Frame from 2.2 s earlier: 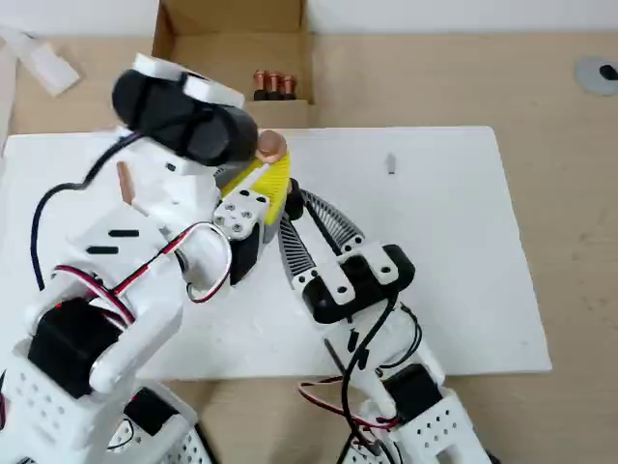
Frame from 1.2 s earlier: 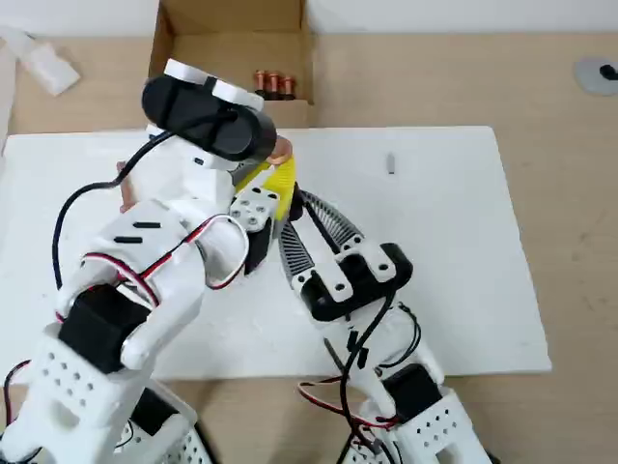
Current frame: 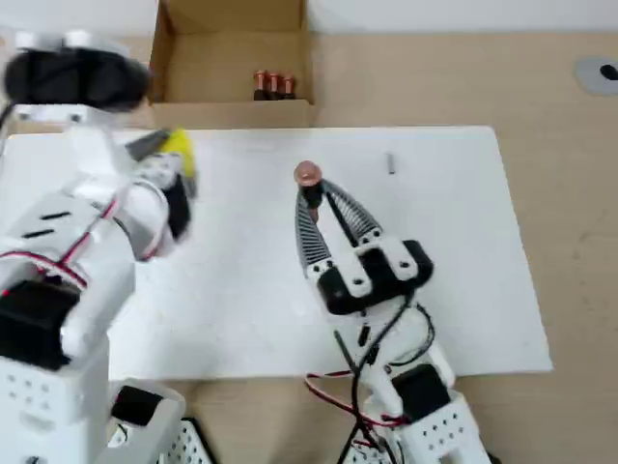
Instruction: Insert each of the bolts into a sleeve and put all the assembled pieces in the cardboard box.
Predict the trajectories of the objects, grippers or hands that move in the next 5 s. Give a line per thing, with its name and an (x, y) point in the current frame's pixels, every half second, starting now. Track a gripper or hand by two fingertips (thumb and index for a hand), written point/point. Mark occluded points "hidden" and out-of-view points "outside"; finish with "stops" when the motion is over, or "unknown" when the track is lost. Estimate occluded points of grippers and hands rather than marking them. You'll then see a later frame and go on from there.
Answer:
copper bolt: (311, 192) hidden hidden hidden hidden (251, 78) stops
black sleeve: (311, 194) hidden hidden hidden hidden hidden hidden (251, 78) stops
left gripper: (182, 129)/(164, 131) (146, 148)/(128, 152) (111, 168)/(92, 172) (107, 177)/(88, 181) (108, 180)/(89, 183) (110, 192)/(91, 195) (114, 222)/(96, 225) (121, 243)/(105, 246) (130, 244)/(115, 247) (134, 245)/(120, 248) (139, 259)/(126, 261)
right gripper: (300, 193)/(321, 181) (281, 133)/(299, 123) (261, 72)/(278, 65) (248, 69)/(264, 63) (244, 74)/(271, 66) (256, 68)/(298, 56) (293, 74)/(329, 66) (340, 110)/(372, 106) (381, 195)/(409, 192) (378, 257)/(403, 252) (361, 276)/(383, 268)

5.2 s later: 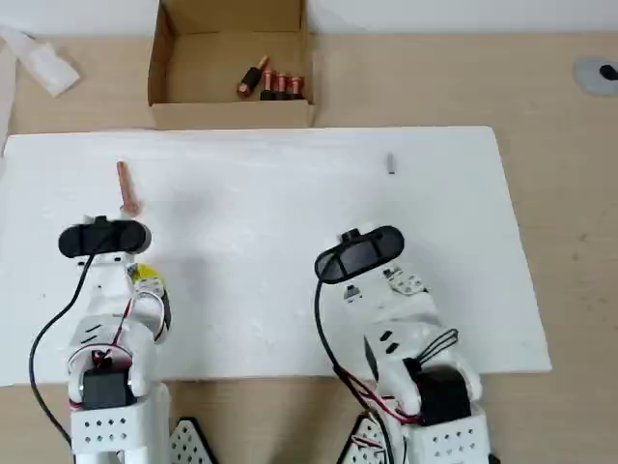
black sleeve: (480, 453) (480, 453) (480, 453) (480, 453) (479, 376) (382, 232) hidden hidden hidden hidden hidden
hand on the right: outside outside outside (480, 445)/(483, 424) (481, 377)/(474, 357) (384, 247)/(369, 224) outside outside outside outside outside

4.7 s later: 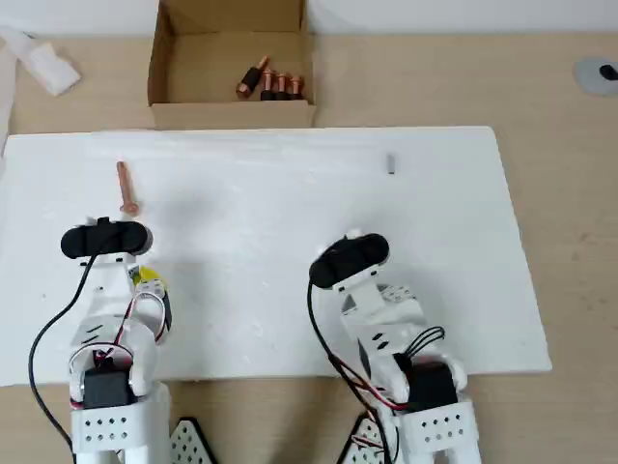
left gripper: (143, 267)/(129, 268) (145, 267)/(131, 268) (148, 265)/(134, 266) (126, 250)/(109, 252) (120, 199)/(95, 201) (127, 195)/(100, 199) (127, 200)/(103, 204) (129, 192)/(104, 197) (131, 195)/(108, 199) (126, 199)/(109, 197) (122, 202)/(113, 193)
right gripper: (348, 290)/(367, 280) (348, 290)/(367, 280) (348, 291)/(367, 281) (353, 286)/(373, 276) (377, 247)/(396, 237) stops

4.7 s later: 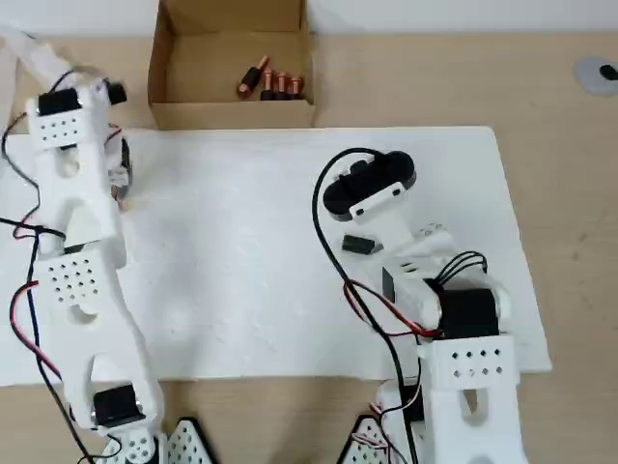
copper bolt: (115, 185) (132, 192) (140, 209) (147, 226) (147, 230) stops
left gripper: (122, 198)/(108, 193) (122, 204)/(116, 192) (131, 220)/(126, 209) (141, 237)/(135, 225) (142, 240)/(136, 228) (144, 243)/(137, 231) (144, 249)/(136, 235) (139, 234)/(123, 230) (137, 223)/(124, 233) (142, 225)/(129, 239) (143, 228)/(132, 243)
right gripper: (376, 248)/(395, 238) (376, 248)/(395, 238) (375, 249)/(394, 238) (374, 250)/(394, 239) (372, 253)/(397, 244) (371, 255)/(400, 250) (354, 263)/(383, 239) (353, 262)/(379, 233) (353, 256)/(369, 235) stops

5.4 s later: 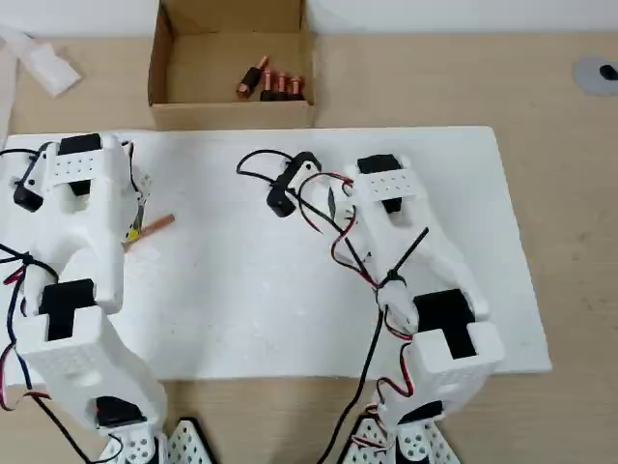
copper bolt: (145, 233) (145, 234) (145, 234) (146, 235) (146, 237) (146, 239) (147, 238) (154, 236) (161, 233) (164, 230) (163, 228)
black sleeve: hidden hidden hidden hidden hidden (361, 218) (363, 218) (374, 217) (385, 216) (391, 216) (391, 219)
left gripper: (139, 228)/(130, 242) (138, 230)/(127, 243) (138, 232)/(125, 241) (135, 246)/(124, 240) (132, 245)/(123, 231) (136, 237)/(126, 223) (154, 258)/(141, 240) (152, 252)/(142, 235) (149, 245)/(143, 231) (153, 245)/(144, 227) (160, 236)/(134, 221)
right gripper: (353, 253)/(368, 234) (353, 254)/(368, 235) (354, 254)/(369, 235) (353, 252)/(368, 233) (352, 239)/(367, 221) (351, 224)/(368, 209) (354, 224)/(370, 209) (365, 223)/(381, 208) (376, 223)/(391, 207) (382, 223)/(398, 207) (382, 224)/(397, 209)

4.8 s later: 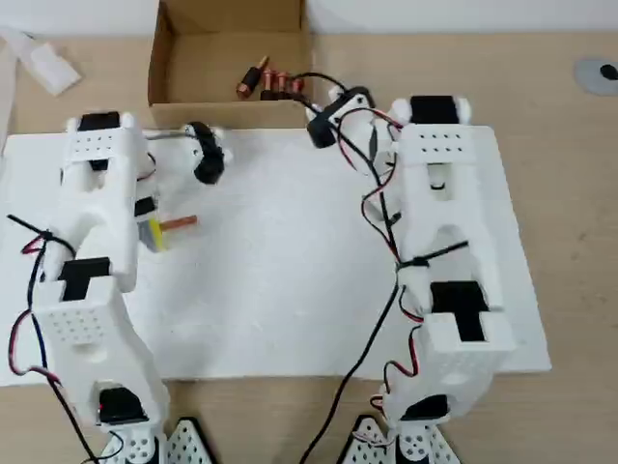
copper bolt: (163, 228) (163, 228) (163, 228) (163, 228) (163, 228) (163, 228) (163, 228) (161, 230) (127, 218) (90, 170) (95, 138)
black sleeve: (391, 218) (390, 220) (390, 220) (390, 220) (390, 220) (387, 220) (380, 219) (374, 218) (374, 218) hidden hidden
left gripper: (161, 250)/(147, 224) (157, 215)/(116, 217) (174, 218)/(154, 254) (158, 213)/(145, 251) (149, 210)/(139, 248) (151, 212)/(142, 246) (153, 217)/(145, 239) (153, 222)/(145, 234) (121, 203)/(111, 213) (88, 152)/(76, 159) (97, 126)/(83, 131)
right gripper: (382, 223)/(398, 208) (381, 225)/(397, 211) (381, 225)/(397, 211) (381, 225)/(397, 211) (381, 225)/(397, 211) (378, 225)/(394, 210) (371, 224)/(386, 209) (365, 223)/(380, 208) (343, 204)/(360, 190) (312, 176)/(331, 162) (315, 176)/(334, 160)

